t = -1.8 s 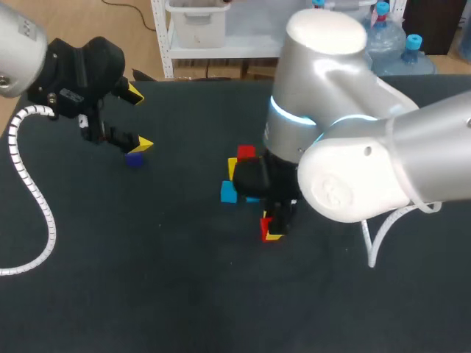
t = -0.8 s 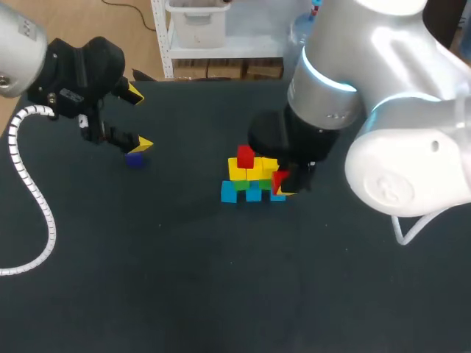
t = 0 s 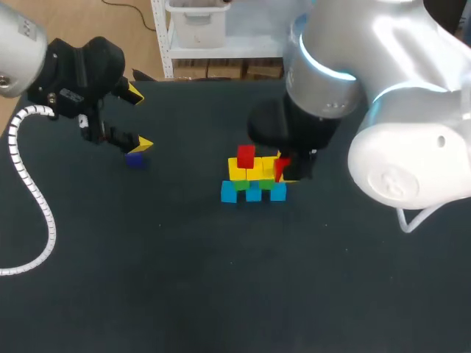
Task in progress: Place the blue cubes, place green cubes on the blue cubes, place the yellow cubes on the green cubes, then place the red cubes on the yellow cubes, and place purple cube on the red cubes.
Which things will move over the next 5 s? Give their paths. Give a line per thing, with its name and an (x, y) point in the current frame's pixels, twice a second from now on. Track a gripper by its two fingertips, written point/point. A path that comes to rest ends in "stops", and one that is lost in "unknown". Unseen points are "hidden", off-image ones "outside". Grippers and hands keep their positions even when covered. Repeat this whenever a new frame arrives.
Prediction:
red cube: (284, 170) (276, 165) (272, 165) (270, 166) (269, 163) (267, 160) (265, 158) stops
robot's right gripper: (285, 179)/(283, 164) (280, 174)/(277, 160) (273, 175)/(270, 162) (274, 175)/(270, 161) (272, 171)/(269, 158) (270, 167)/(267, 155) (268, 165)/(265, 153) (266, 165)/(263, 153) (266, 166)/(262, 150) (272, 168)/(264, 133) (300, 161)/(296, 124)

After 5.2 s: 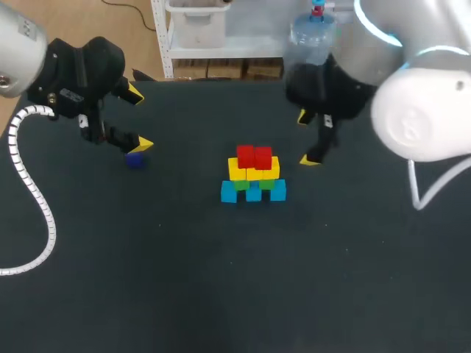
robot's left gripper: (139, 101)/(147, 143) (139, 101)/(147, 143) (139, 101)/(147, 143) (139, 101)/(147, 143) (139, 101)/(147, 143) (139, 101)/(147, 143) (128, 112)/(135, 153) (124, 112)/(130, 147) (124, 111)/(130, 145) (121, 129)/(126, 159) (125, 136)/(122, 163)
robot's right gripper: (307, 162)/(305, 124) (338, 154)/(333, 116) (348, 151)/(341, 115) (346, 150)/(341, 114) (346, 151)/(340, 114) (346, 149)/(337, 115) stops

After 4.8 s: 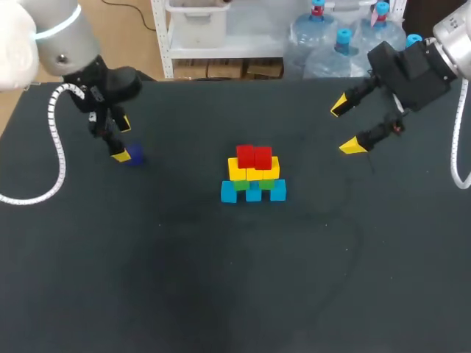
purple cube: (134, 156) (134, 156) (134, 156) (134, 156) (134, 156) (134, 156) (134, 156) (134, 156) (138, 154) (150, 142) (175, 118)
robot's left gripper: (126, 129)/(125, 157) (126, 130)/(127, 157) (127, 133)/(127, 161) (131, 140)/(131, 168) (131, 143)/(131, 170) (129, 145)/(130, 170) (130, 148)/(130, 171) (130, 149)/(131, 169) (131, 154)/(132, 164) (146, 137)/(147, 147) (172, 110)/(173, 121)

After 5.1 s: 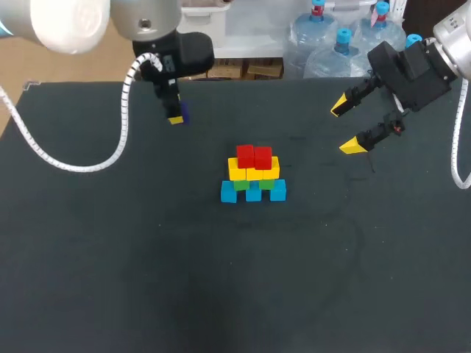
purple cube: (180, 113) (185, 110) (191, 113) (242, 113) (255, 126) (260, 140) (259, 144) (265, 146) (266, 147) (264, 148) (261, 149)
robot's left gripper: (175, 107)/(176, 119) (181, 104)/(182, 117) (188, 107)/(188, 120) (241, 106)/(239, 119) (253, 120)/(253, 132) (256, 137)/(258, 149) (254, 138)/(255, 150) (259, 140)/(260, 153) (258, 147)/(259, 159) stops

